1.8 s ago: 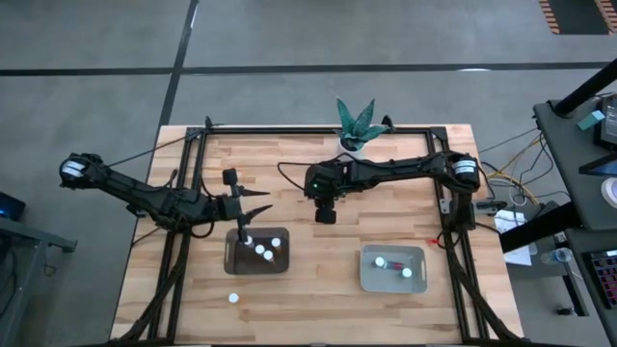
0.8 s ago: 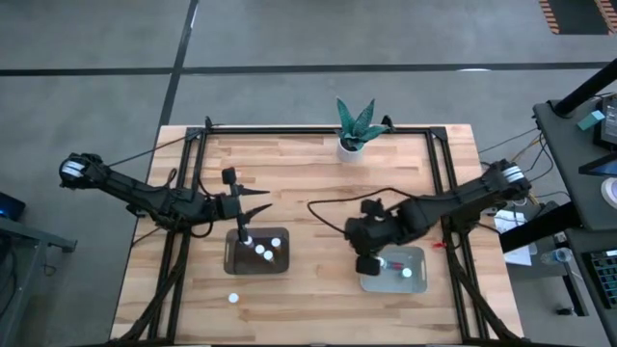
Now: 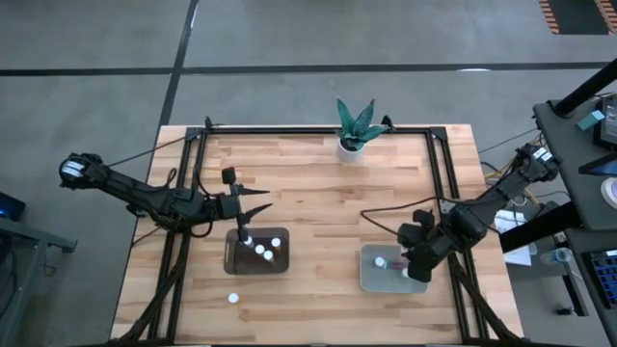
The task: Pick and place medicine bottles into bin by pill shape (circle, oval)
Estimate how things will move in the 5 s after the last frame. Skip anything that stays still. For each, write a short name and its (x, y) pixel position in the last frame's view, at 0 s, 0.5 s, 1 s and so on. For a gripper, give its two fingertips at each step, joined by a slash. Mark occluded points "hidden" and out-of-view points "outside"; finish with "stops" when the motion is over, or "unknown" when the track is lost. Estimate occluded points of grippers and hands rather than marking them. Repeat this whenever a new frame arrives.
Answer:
robot's left gripper: (270, 192)/(272, 202) (270, 192)/(272, 202) (270, 192)/(272, 202) (270, 192)/(272, 202) (270, 192)/(272, 202) (270, 192)/(272, 202) (271, 194)/(273, 204) (286, 216)/(287, 226) (296, 237)/(297, 246) (288, 263)/(291, 269) (257, 336)/(264, 338)
robot's right gripper: (401, 256)/(402, 249) (403, 263)/(402, 256) (402, 263)/(401, 256) (402, 263)/(401, 256) (402, 264)/(401, 255) (392, 268)/(391, 258) (363, 272)/(363, 266) (340, 254)/(339, 250) (346, 232)/(345, 229) (354, 227)/(353, 224) (354, 227)/(353, 224)

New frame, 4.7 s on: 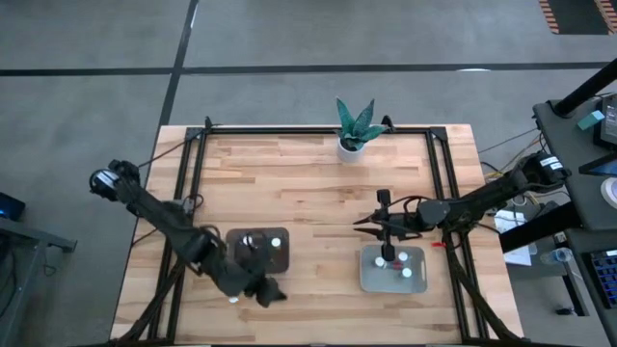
robot's left gripper: (282, 289)/(287, 293) (238, 345)/outside (227, 305)/(236, 307) (228, 302)/(236, 305) (224, 300)/(237, 304) (225, 293)/(239, 297) (227, 295)/(241, 299) (230, 296)/(237, 298) (234, 303)/(240, 305) (254, 261)/(260, 265) (246, 250)/(251, 254)

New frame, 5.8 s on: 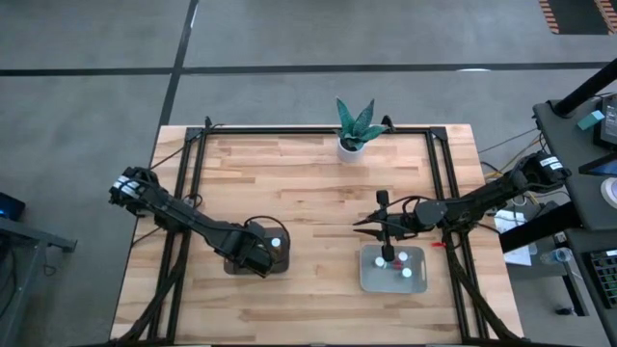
robot's left gripper: (247, 254)/(251, 258) (246, 254)/(253, 259) (245, 253)/(252, 258) (295, 243)/(294, 251) (267, 209)/(267, 209) (246, 202)/(246, 202) stops
robot's right gripper: (353, 228)/(353, 225) (353, 228)/(353, 225) (353, 228)/(353, 225) (354, 225)/(353, 221) (359, 205)/(359, 202) (372, 202)/(372, 199) (385, 201)/(385, 198) (394, 202)/(394, 199) (393, 208)/(393, 204) (389, 212)/(389, 209) (388, 212)/(388, 211)

